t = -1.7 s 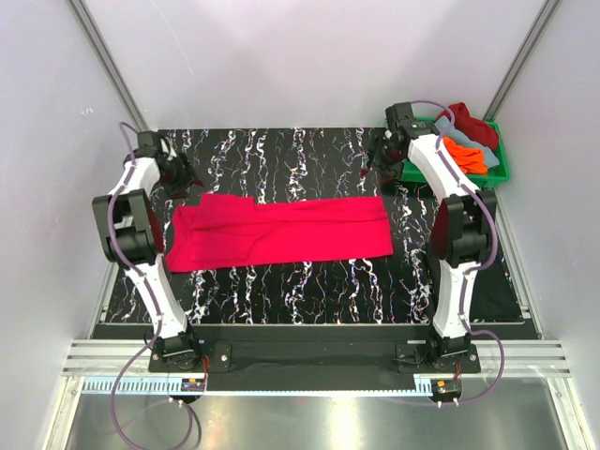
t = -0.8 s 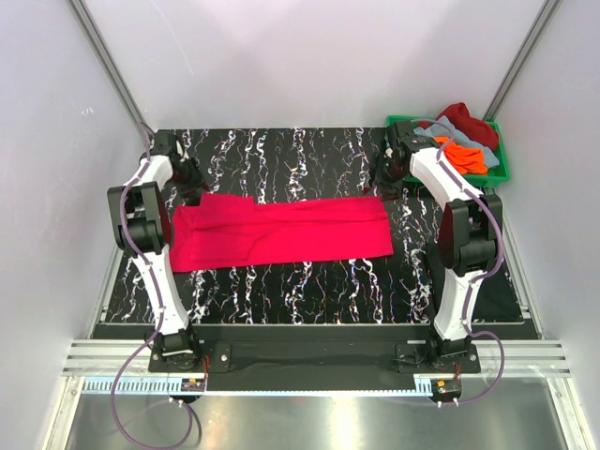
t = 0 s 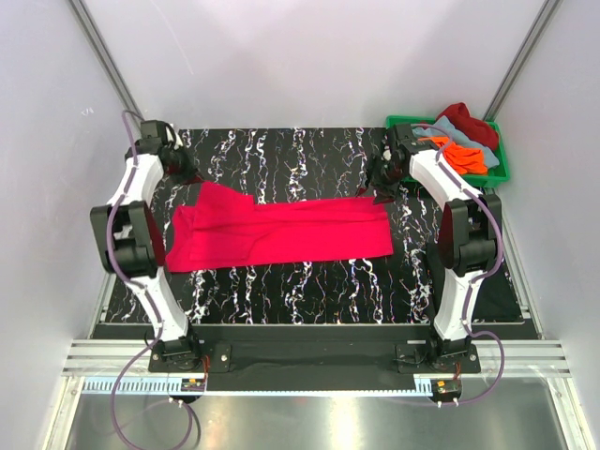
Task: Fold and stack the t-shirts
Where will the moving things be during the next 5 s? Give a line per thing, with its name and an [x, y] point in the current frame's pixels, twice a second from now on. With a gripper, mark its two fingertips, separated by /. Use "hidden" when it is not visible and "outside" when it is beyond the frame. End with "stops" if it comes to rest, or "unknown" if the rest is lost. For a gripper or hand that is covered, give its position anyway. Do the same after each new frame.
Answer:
robot's left gripper: [203, 179]/[203, 179] [207, 198]/[207, 198] [208, 228]/[208, 228] [202, 253]/[202, 253] [199, 257]/[199, 257] [197, 257]/[197, 257] [196, 251]/[196, 251] [195, 249]/[195, 249] [193, 249]/[193, 249] [191, 231]/[191, 231] [193, 224]/[193, 224]
robot's right gripper: [357, 196]/[373, 202] [355, 196]/[371, 203] [362, 200]/[372, 205] [365, 208]/[374, 213] [366, 221]/[376, 226] [361, 214]/[374, 220] [255, 212]/[268, 210] [237, 229]/[247, 227] [237, 230]/[238, 230] [251, 227]/[251, 227] [252, 222]/[252, 222]

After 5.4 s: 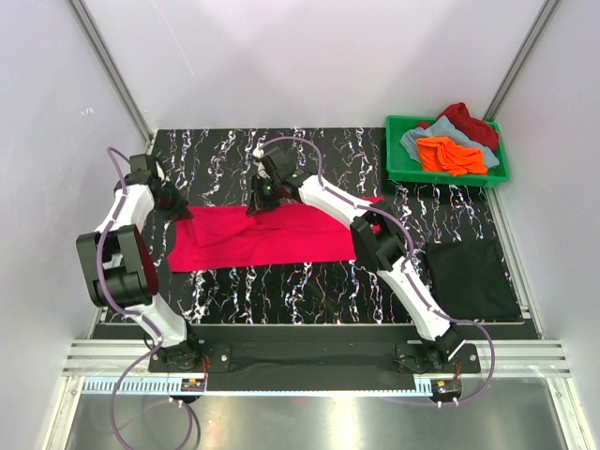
red t-shirt: [278, 233] [278, 233] [278, 233] [278, 233] [278, 233] [279, 233] [280, 233] [282, 233] [282, 233] [281, 227] [286, 223]
robot's left gripper: [191, 215]/[191, 215] [195, 206]/[195, 206] [199, 204]/[199, 204] [197, 209]/[203, 205] [195, 205]/[206, 198] [202, 235]/[212, 228] [197, 238]/[207, 231] [199, 244]/[213, 227] [207, 249]/[218, 231] [203, 236]/[216, 223] [222, 185]/[238, 176]
robot's right gripper: [250, 214]/[250, 214] [253, 217]/[253, 217] [256, 216]/[256, 216] [255, 215]/[261, 216] [258, 206]/[267, 207] [246, 220]/[247, 220] [253, 230]/[257, 231] [305, 205]/[331, 207] [331, 233]/[359, 228] [331, 251]/[357, 247] [310, 273]/[335, 269]

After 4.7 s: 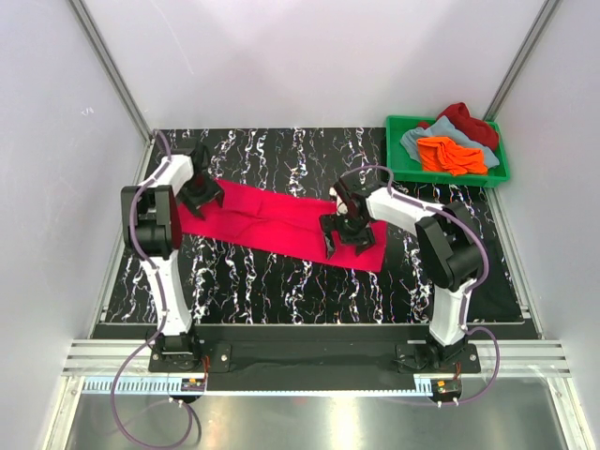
robot's left gripper: [204, 218]/[219, 206] [234, 171]/[248, 164] [262, 154]/[274, 148] [259, 144]/[276, 137] [283, 173]/[299, 168] [289, 171]/[304, 165] [277, 162]/[297, 155] [237, 263]/[256, 258] [235, 309]/[252, 299] [240, 316]/[254, 307] [247, 312]/[256, 306]
robot's right gripper: [329, 258]/[355, 254] [289, 283]/[314, 280] [244, 290]/[267, 288] [267, 264]/[288, 261] [310, 284]/[334, 286] [340, 258]/[365, 266] [345, 271]/[366, 279] [341, 302]/[354, 311] [331, 311]/[340, 317] [322, 306]/[330, 311] [321, 303]/[328, 307]

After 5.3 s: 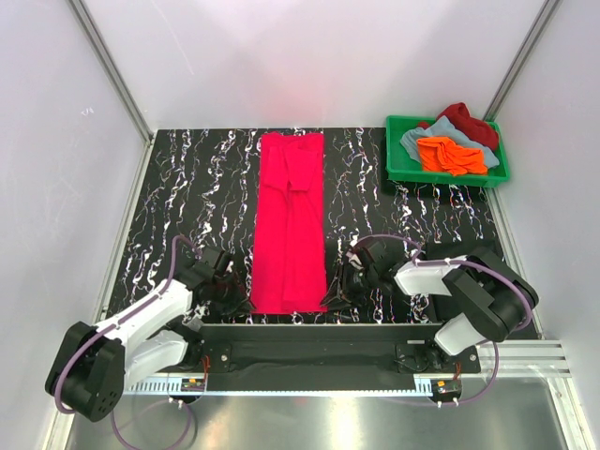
red t-shirt: [290, 225] [291, 227] [293, 222] [293, 210] [292, 193] stops
robot's left gripper: [249, 311]/[254, 308] [254, 310]/[254, 310] [254, 312]/[254, 312] [261, 232]/[261, 232] [258, 198]/[258, 198] [259, 195]/[259, 195] [260, 195]/[260, 195] [245, 188]/[252, 182] [266, 206]/[276, 201] [279, 201]/[287, 195] [267, 181]/[275, 174]
robot's right gripper: [322, 304]/[327, 307] [327, 309]/[327, 309] [333, 313]/[333, 313] [331, 231]/[331, 231] [326, 203]/[326, 203] [327, 197]/[327, 197] [327, 196]/[327, 196] [327, 175]/[331, 178] [335, 197]/[340, 201] [308, 200]/[314, 203] [322, 182]/[328, 186]

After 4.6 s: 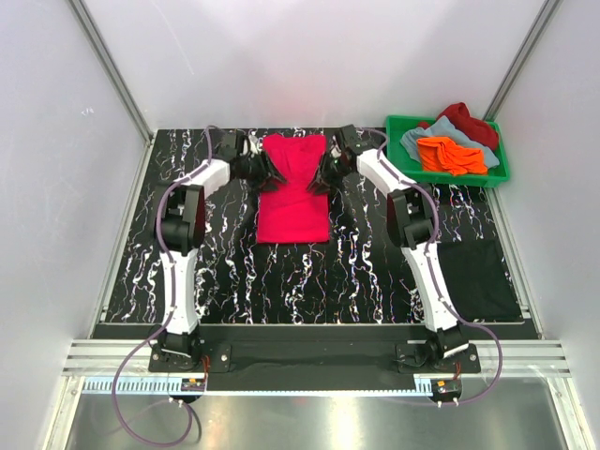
red t-shirt: [293, 190] [293, 190] [293, 190] [292, 196] [291, 199] [291, 199] [291, 199] [291, 199] [290, 208] [290, 225] [290, 250]
robot's left gripper: [278, 188]/[285, 181] [275, 198]/[283, 191] [262, 230]/[270, 224] [251, 247]/[263, 240] [248, 273]/[259, 259] [250, 267]/[253, 250] [253, 258]/[256, 243] [255, 253]/[256, 249] [258, 254]/[258, 254] [253, 278]/[253, 278] [243, 296]/[243, 296]
robot's right gripper: [309, 191]/[314, 194] [323, 198]/[329, 201] [321, 229]/[322, 229] [344, 244]/[349, 247] [328, 246]/[337, 255] [319, 246]/[328, 257] [321, 242]/[327, 254] [322, 246]/[324, 250] [323, 252]/[323, 252] [331, 273]/[331, 273] [329, 302]/[329, 302]

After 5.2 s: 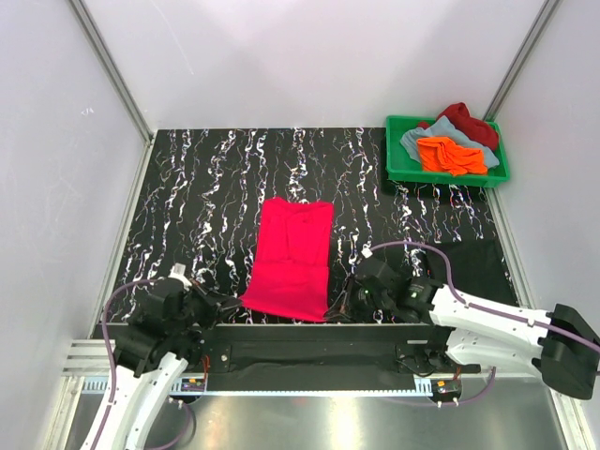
red t-shirt: [291, 262] [290, 254] [290, 242] [291, 234] [295, 227] stops
robot's left gripper: [239, 300]/[239, 300] [237, 271]/[237, 271] [255, 207]/[255, 207] [264, 188]/[264, 188] [261, 173]/[266, 170] [271, 197]/[277, 194] [271, 220]/[276, 218] [264, 231]/[270, 228] [262, 253]/[272, 249] [275, 282]/[287, 267] [310, 283]/[316, 268]
robot's right gripper: [326, 316]/[326, 316] [326, 272]/[326, 272] [333, 229]/[333, 229] [331, 212]/[331, 212] [348, 193]/[354, 199] [330, 200]/[334, 204] [336, 209]/[337, 210] [338, 208]/[341, 210] [334, 215]/[338, 218] [351, 215]/[368, 220] [356, 235]/[381, 242]

